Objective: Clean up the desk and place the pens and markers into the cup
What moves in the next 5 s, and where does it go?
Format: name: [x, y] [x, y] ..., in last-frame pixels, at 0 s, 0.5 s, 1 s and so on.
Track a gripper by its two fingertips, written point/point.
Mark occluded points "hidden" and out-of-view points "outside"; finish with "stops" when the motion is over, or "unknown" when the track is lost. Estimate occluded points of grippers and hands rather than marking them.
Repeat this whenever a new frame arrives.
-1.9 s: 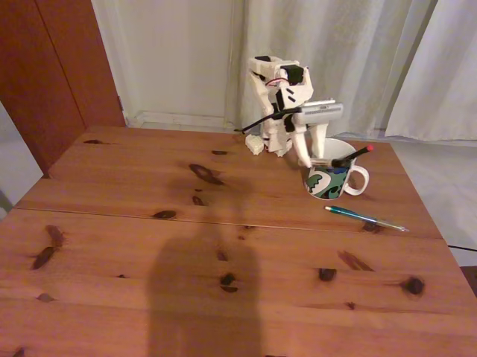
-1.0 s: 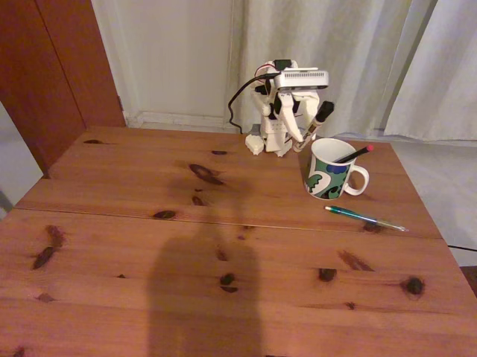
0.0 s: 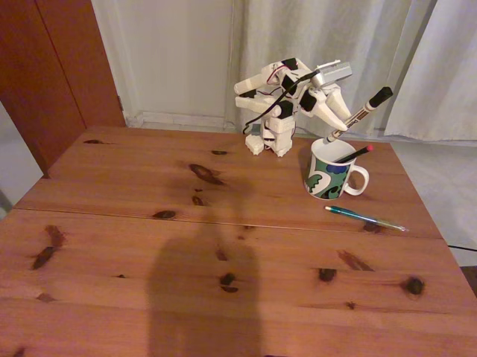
white marker with black cap: [359, 115] [360, 124] [361, 132] [359, 142] [353, 153] [342, 162] stops
gripper: [354, 126]/[351, 128] [354, 127]/[351, 129] [356, 139]/[354, 141] [352, 151]/[349, 153] [350, 153]/[345, 155] [352, 145]/[347, 148] [358, 137]/[358, 137] [362, 129]/[362, 129] [369, 133]/[369, 133] [385, 143]/[385, 143] [385, 161]/[385, 161]

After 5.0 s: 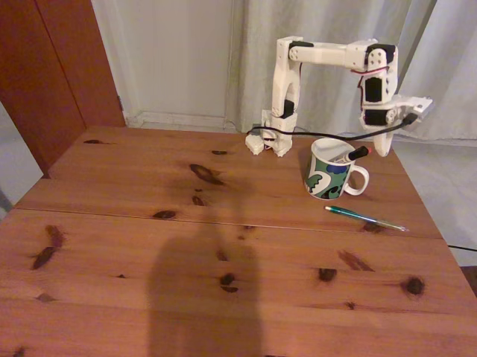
white marker with black cap: [342, 162] [339, 163] [335, 162] [331, 160] stops
black pen with red end: [344, 161] [341, 164] [337, 165] [332, 166] [331, 167] [334, 167] [335, 167] [335, 167] [332, 167] stops
gripper: [385, 161]/[385, 161] [375, 173]/[375, 173] [365, 182]/[365, 182] [358, 184]/[358, 184] [365, 191]/[365, 191] [379, 194]/[379, 194] [373, 194]/[373, 194] [363, 193]/[363, 194] [355, 210]/[355, 210] [347, 213]/[346, 213] [345, 210]/[342, 214]

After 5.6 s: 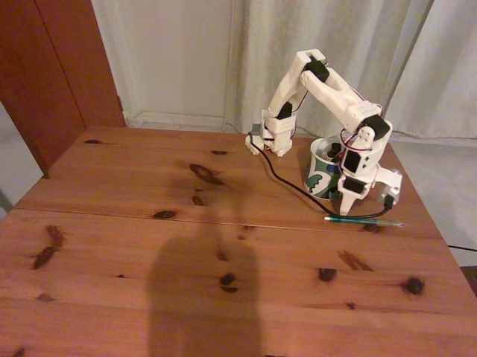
teal translucent pen: [364, 222] [365, 221] [366, 221] [366, 223] [368, 236] [370, 249] stops
gripper: [346, 210]/[343, 215] [346, 215]/[342, 220] [336, 217]/[332, 221] [331, 215]/[326, 219] [331, 214]/[330, 214] [342, 217]/[342, 217] [368, 221]/[368, 221] [369, 233]/[369, 233] [366, 235]/[366, 235] [363, 234]/[363, 234] [370, 230]/[370, 230]

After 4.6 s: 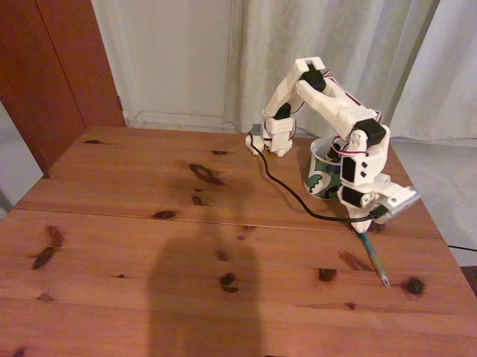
gripper: [362, 234]/[362, 234] [372, 229]/[372, 229] [361, 231]/[361, 231] [358, 231]/[358, 231] [360, 234]/[360, 234] [362, 235]/[352, 240] [371, 236]/[361, 242] [355, 244]/[345, 246] [365, 241]/[351, 243] [380, 234]/[364, 237] [375, 237]/[358, 239]

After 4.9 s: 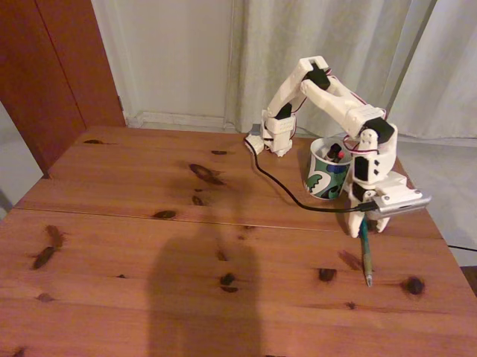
teal translucent pen: [366, 248] [366, 248] [366, 249] [367, 249] [369, 250] [376, 242] [385, 225] [391, 189] [380, 158] [366, 154] [364, 153]
gripper: [377, 235]/[361, 238] [384, 234]/[367, 237] [385, 235]/[368, 238] [377, 244]/[361, 247] [370, 244]/[367, 245] [371, 235]/[369, 235] [380, 219]/[377, 219] [387, 188]/[383, 189] [371, 159]/[368, 160] [360, 154]/[358, 155] [354, 157]/[351, 158]

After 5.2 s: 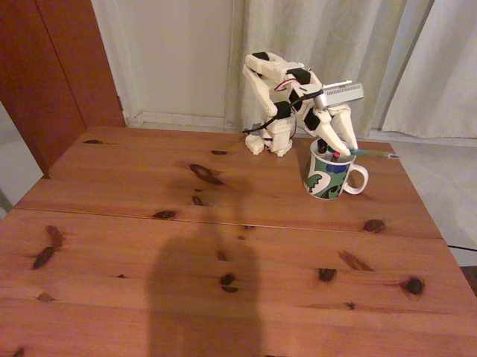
white marker with black cap: [322, 161] [322, 161] [323, 161] [323, 162] [323, 162] [323, 162] [323, 162] [323, 162] [320, 160] [315, 155] [316, 152]
black pen with red end: [328, 167] [327, 167] [328, 167] [329, 167] [329, 167] [329, 167] [329, 167] [329, 167] [328, 165] [326, 161] [315, 159]
teal translucent pen: [364, 152] [373, 147] [372, 144] [368, 144] [368, 141] [359, 148] [335, 167] [335, 167] [330, 166] [321, 163] [317, 161]
gripper: [355, 157]/[352, 158] [370, 144]/[368, 145] [368, 147]/[366, 148] [361, 149]/[359, 150] [359, 150]/[357, 151] [360, 150]/[354, 153] [360, 151]/[353, 154] [356, 136]/[356, 136] [317, 157]/[317, 157] [312, 143]/[312, 143] [319, 117]/[319, 117]

